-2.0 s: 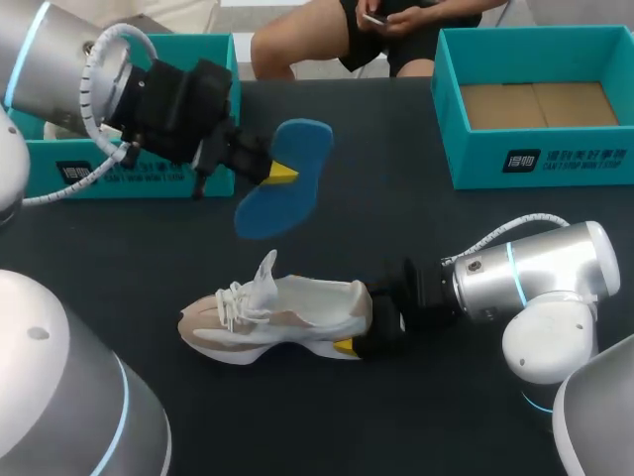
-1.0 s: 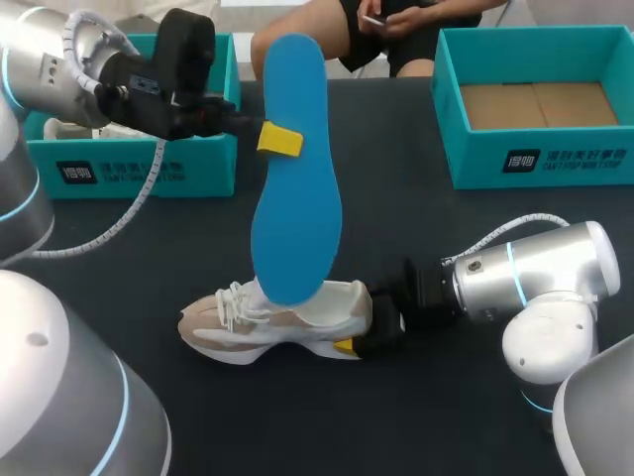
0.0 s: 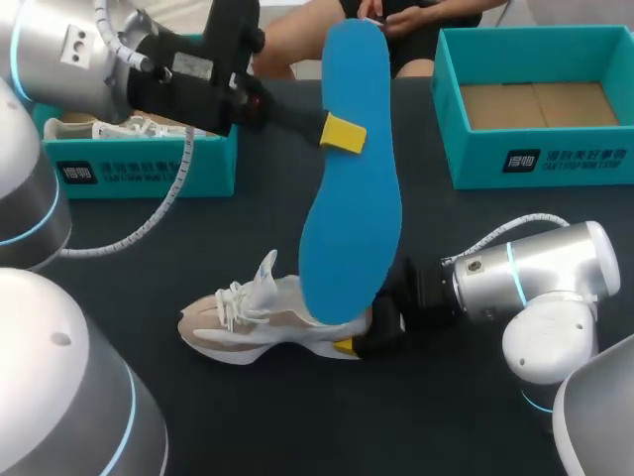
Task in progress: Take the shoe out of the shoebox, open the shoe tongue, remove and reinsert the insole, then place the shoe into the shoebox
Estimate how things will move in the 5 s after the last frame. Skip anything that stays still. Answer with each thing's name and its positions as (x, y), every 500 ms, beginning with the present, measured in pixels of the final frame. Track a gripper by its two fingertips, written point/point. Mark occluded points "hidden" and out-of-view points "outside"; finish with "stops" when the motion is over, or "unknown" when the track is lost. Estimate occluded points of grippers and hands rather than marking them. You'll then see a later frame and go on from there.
blue and black insole: (352, 179) (353, 189) (354, 199) (356, 206) stops
robot's left gripper: (363, 145)/(363, 145) (364, 164)/(363, 164) (366, 169)/(366, 168) stops
robot's right gripper: (335, 350)/(338, 310) (335, 350)/(338, 310) (335, 350)/(338, 310) (337, 352)/(340, 309) (343, 346)/(348, 300) (355, 336)/(360, 288) (361, 325)/(369, 276) (355, 322)/(363, 271) (342, 320)/(349, 269) (341, 318)/(350, 269) (346, 317)/(354, 268)

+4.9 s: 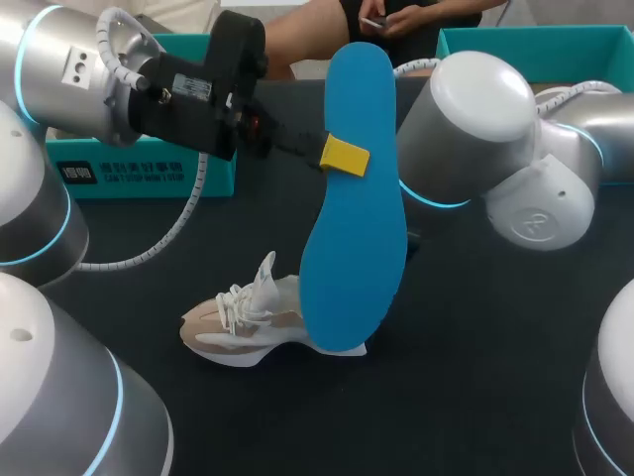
white and beige sneaker: (276, 319) (276, 319) (276, 319) (276, 319) (276, 319) (278, 298) (288, 284) (311, 279) (319, 286) (320, 297) (322, 297)
robot's right gripper: (345, 317)/(354, 268) (336, 306)/(344, 256) (309, 304)/(314, 257) (301, 306)/(304, 279) (304, 298)/(304, 296) (309, 293)/(310, 291) (317, 284)/(319, 283) (331, 290)/(333, 289) (343, 301)/(345, 301) (344, 313)/(346, 312) (336, 312)/(350, 312)

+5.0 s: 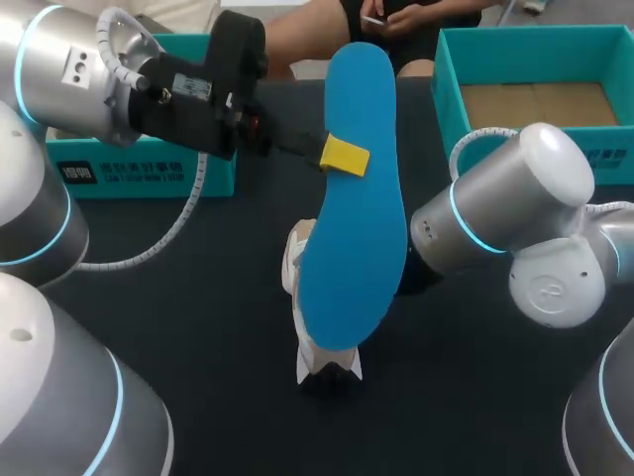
blue and black insole: (356, 205) (356, 205) (356, 205) (356, 205) (356, 205) (342, 186) (329, 167) (315, 158) (302, 190) (279, 200) (271, 199)
robot's left gripper: (366, 169)/(366, 168) (366, 169)/(366, 168) (366, 169)/(366, 168) (366, 169)/(366, 168) (366, 169)/(366, 168) (339, 150)/(339, 151) (328, 146)/(328, 149) (320, 159)/(320, 163) (306, 193)/(306, 197) (284, 209)/(284, 213) (277, 202)/(277, 205)
robot's right gripper: (336, 312)/(350, 312) (325, 285)/(363, 297) (345, 275)/(375, 289) (351, 231)/(367, 260) (383, 211)/(393, 248) stops

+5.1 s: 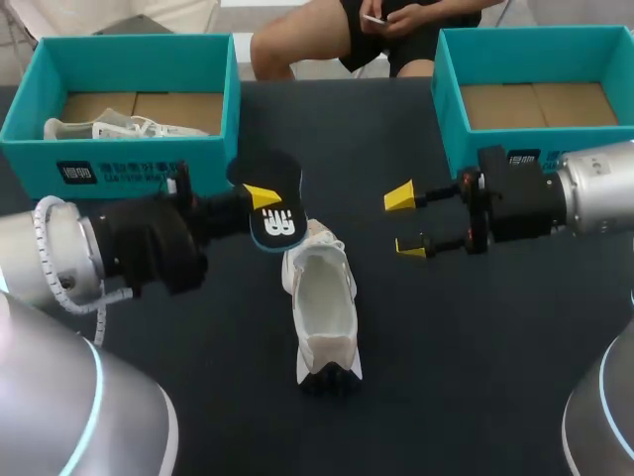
blue and black insole: (270, 198) (257, 192) (243, 187) (245, 185) (262, 193) (283, 192) (310, 206) (322, 214) (323, 216) (327, 225) (331, 237)
robot's left gripper: (277, 203)/(278, 206) (261, 214)/(261, 216) (243, 194)/(243, 197) (247, 191)/(247, 194) (263, 208)/(263, 210) (284, 210)/(283, 212) (312, 218)/(312, 220) (326, 229)/(326, 231) (325, 237)/(325, 238) (298, 217)/(295, 242) (289, 181)/(271, 232)
robot's right gripper: (385, 211)/(395, 249) (385, 211)/(395, 249) (385, 211)/(395, 249) (385, 211)/(395, 249) (369, 198)/(376, 238) (349, 195)/(359, 236) (328, 182)/(337, 224) (317, 183)/(321, 202) (319, 194)/(319, 196) (326, 206)/(327, 209) (329, 220)/(330, 222)

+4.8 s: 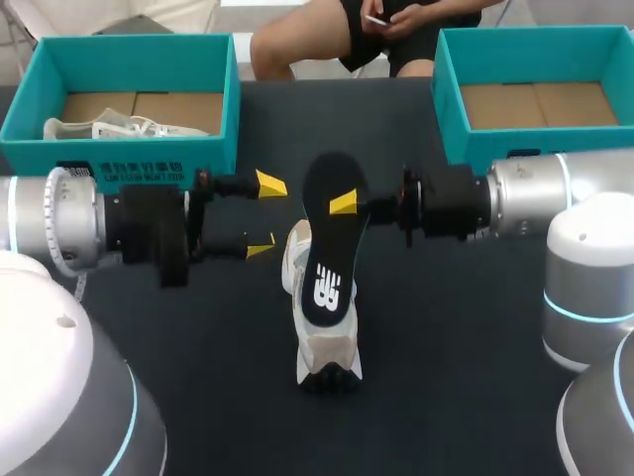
blue and black insole: (332, 235) (329, 240) (328, 241) (326, 241) (324, 241) (326, 242) (328, 241) (330, 242) (331, 244) (327, 246) (312, 252)
robot's left gripper: (284, 195)/(273, 241) (303, 177)/(270, 225) (319, 183)/(267, 221) (334, 185)/(271, 211) (335, 191)/(268, 207) (344, 194)/(276, 201) (346, 188)/(280, 199) (314, 195)/(256, 211) (287, 193)/(243, 220) (275, 195)/(248, 231) (279, 196)/(268, 233)
robot's right gripper: (330, 215)/(330, 217) (327, 221)/(327, 223) (322, 219)/(322, 221) (320, 220)/(321, 222) (320, 220)/(321, 222) (322, 221)/(322, 223) (324, 219)/(324, 221) (327, 220)/(327, 222) (327, 222)/(328, 224) (324, 224)/(324, 226) (310, 227)/(310, 229)

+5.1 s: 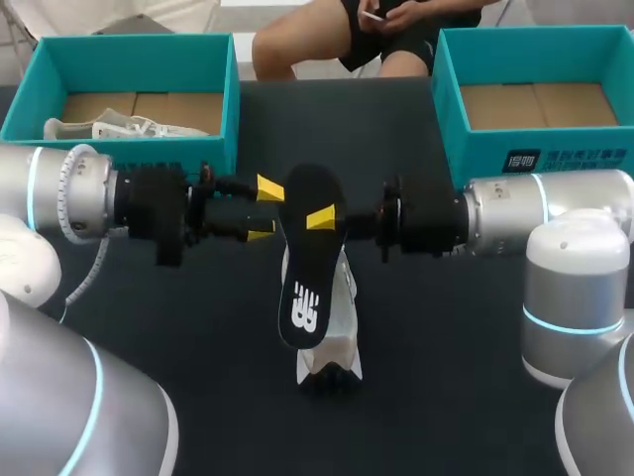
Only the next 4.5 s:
blue and black insole: (309, 254) (302, 256) (299, 256) (296, 256) (308, 250) (311, 248) (310, 252) (312, 253) (312, 254) (305, 258)
robot's left gripper: (282, 199)/(273, 231) (295, 206)/(293, 217) (307, 211)/(306, 220) (310, 210)/(309, 221) (298, 211)/(297, 221) (298, 222)/(298, 230) (306, 219)/(305, 227) (305, 219)/(305, 226) (306, 222)/(306, 226) (302, 225)/(301, 228)
robot's right gripper: (307, 229)/(307, 231) (299, 231)/(299, 233) (295, 230)/(295, 232) (294, 230)/(294, 232) (305, 226)/(305, 228) (310, 224)/(310, 226) (308, 228)/(308, 230) (310, 228)/(310, 230) (311, 229)/(311, 230) (324, 222)/(330, 246)

